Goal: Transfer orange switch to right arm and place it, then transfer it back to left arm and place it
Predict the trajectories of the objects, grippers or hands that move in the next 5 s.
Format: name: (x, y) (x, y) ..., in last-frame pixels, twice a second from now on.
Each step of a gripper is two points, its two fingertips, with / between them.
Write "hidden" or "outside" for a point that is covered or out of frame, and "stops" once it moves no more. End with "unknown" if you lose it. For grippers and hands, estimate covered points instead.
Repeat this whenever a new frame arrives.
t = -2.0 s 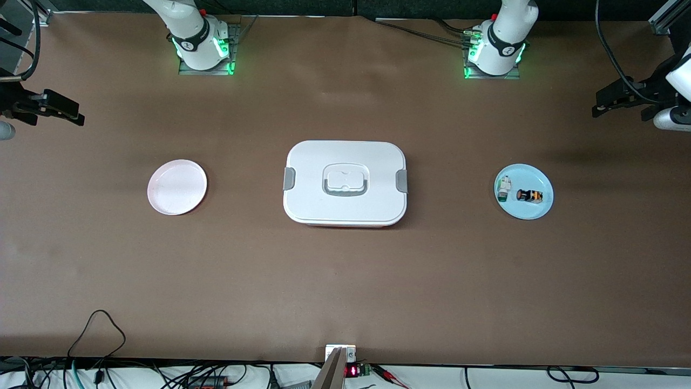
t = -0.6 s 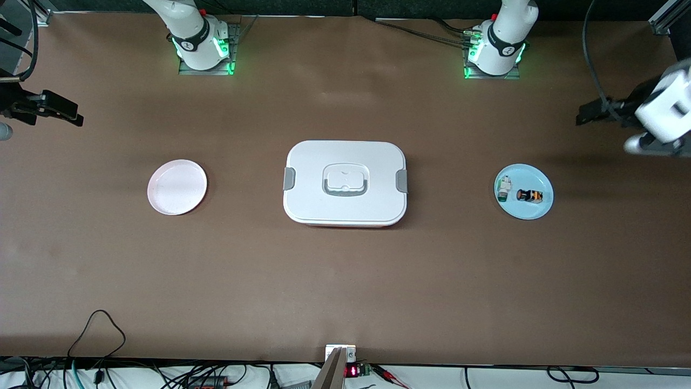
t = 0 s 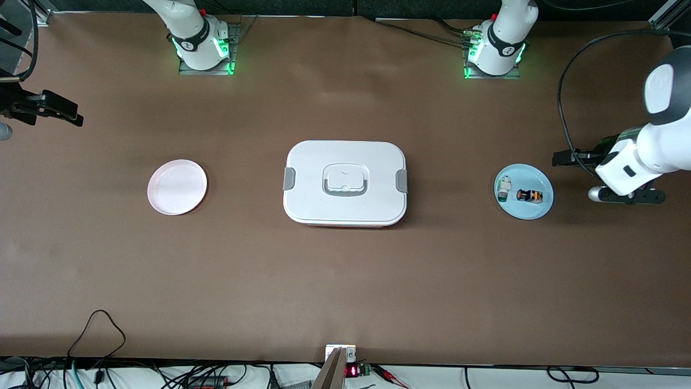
orange and black switch: (529, 196) (529, 196) (529, 196) (529, 196) (529, 196) (529, 196) (528, 193) (528, 191) (527, 176) (495, 135) (449, 87)
robot's left gripper: (554, 162)/(591, 163) (537, 181)/(570, 184) (532, 188)/(563, 192) (526, 193)/(554, 197) (521, 192)/(548, 196) (517, 191)/(544, 195) (519, 192)/(539, 195) (521, 189)/(541, 192) (521, 175)/(540, 176) (492, 139)/(514, 138) (442, 81)/(465, 74)
robot's right gripper: (36, 121)/(79, 122) (36, 121)/(79, 122) (36, 121)/(79, 122) (36, 121)/(79, 122) (37, 122)/(79, 123) (37, 122)/(79, 123) (37, 122)/(80, 124) (41, 125)/(83, 126) (56, 134)/(96, 134) (55, 133)/(96, 134) (76, 133)/(111, 131)

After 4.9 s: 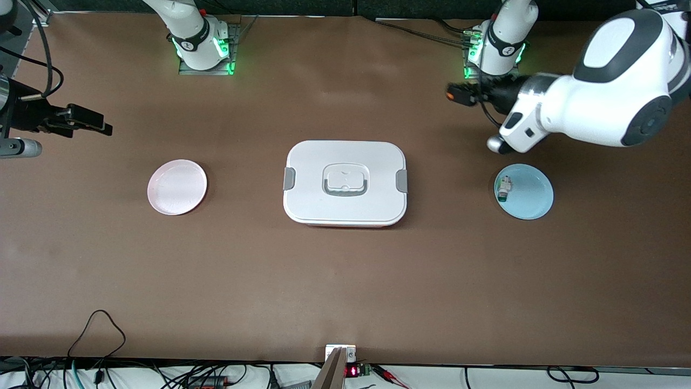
orange and black switch: (457, 94) (398, 48) (344, 72) (330, 79) (317, 87) (313, 92) stops
robot's left gripper: (450, 88)/(474, 82) (384, 43)/(408, 29) (332, 82)/(348, 57) (302, 98)/(313, 68) (304, 101)/(314, 69) (305, 104)/(315, 72) stops
robot's right gripper: (73, 134)/(109, 132) (109, 131)/(134, 121) (151, 121)/(163, 104) (198, 113)/(201, 91) (243, 118)/(244, 94) (253, 122)/(248, 100) (258, 120)/(255, 98) (274, 127)/(269, 107) (290, 110)/(283, 85) (296, 104)/(290, 78) (309, 114)/(302, 89)

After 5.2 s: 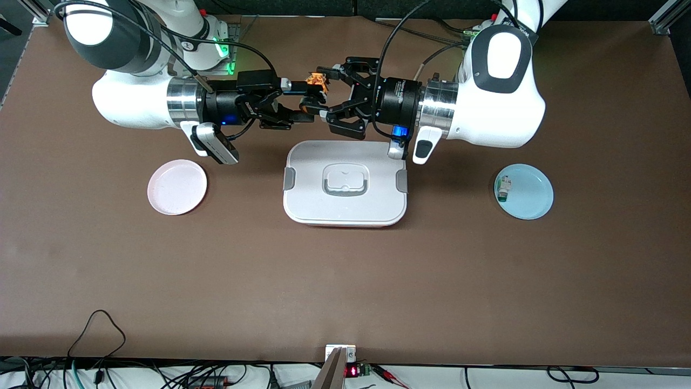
orange and black switch: (313, 93) (313, 93) (314, 93) (315, 92) (316, 92) (314, 92) (312, 93) (309, 94) (299, 103) (278, 128) (250, 144)
robot's left gripper: (306, 106)/(316, 74) (306, 106)/(316, 74) (306, 105)/(316, 73) (308, 104)/(318, 72) (309, 104)/(319, 72) (309, 104)/(320, 70) (312, 111)/(326, 68) (322, 104)/(339, 64) (360, 74)/(387, 56) (437, 87)/(467, 92) (476, 116)/(511, 127)
robot's right gripper: (314, 115)/(308, 89) (316, 113)/(311, 87) (323, 108)/(320, 84) (325, 103)/(324, 89) (327, 103)/(325, 90) (327, 101)/(326, 88) (328, 99)/(326, 85) (319, 106)/(317, 92) (311, 112)/(310, 98) (285, 141)/(287, 130) (258, 160)/(263, 150)

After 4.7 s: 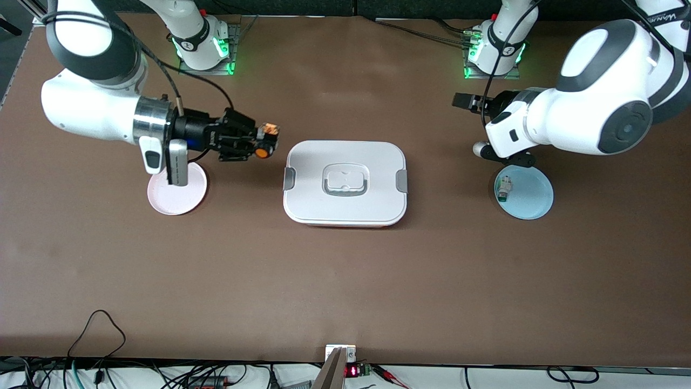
orange and black switch: (266, 142) (238, 145) (211, 149) (192, 155) (175, 161) (170, 168) (168, 176) (171, 179) (176, 180) stops
robot's left gripper: (455, 101)/(488, 109) (495, 128)/(533, 137) (555, 124)/(596, 133) (572, 105)/(617, 112) (592, 102)/(639, 107) (604, 105)/(649, 108) (605, 106)/(651, 111) (591, 105)/(637, 113) (584, 94)/(632, 102) (588, 104)/(636, 112) (585, 107)/(633, 116)
robot's right gripper: (272, 151)/(275, 141) (249, 157)/(255, 148) (211, 157)/(220, 148) (186, 162)/(195, 152) (169, 173)/(176, 162) (161, 180)/(168, 169) (158, 192)/(164, 181) (166, 194)/(170, 183) (171, 191)/(175, 181) (176, 190)/(179, 179) (175, 191)/(180, 177)

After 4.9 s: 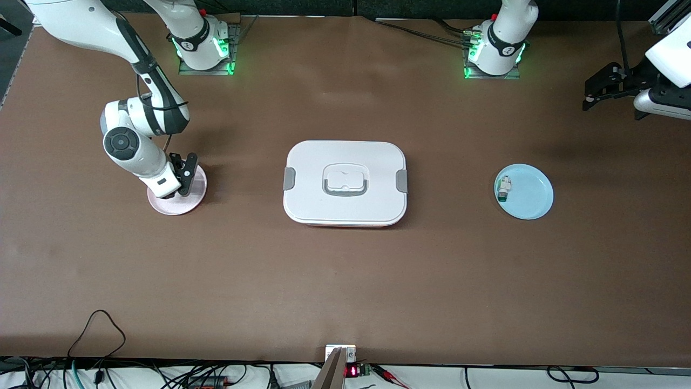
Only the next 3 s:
robot's left gripper: (585, 107)/(633, 115) (586, 109)/(634, 118) (600, 114)/(648, 122) (612, 115)/(660, 123) (620, 115)/(668, 122) stops
robot's right gripper: (176, 191)/(180, 178) (164, 193)/(177, 168) (168, 177)/(194, 158) (156, 163)/(190, 157) (119, 142)/(158, 144) (50, 140)/(89, 151) (31, 139)/(72, 147)

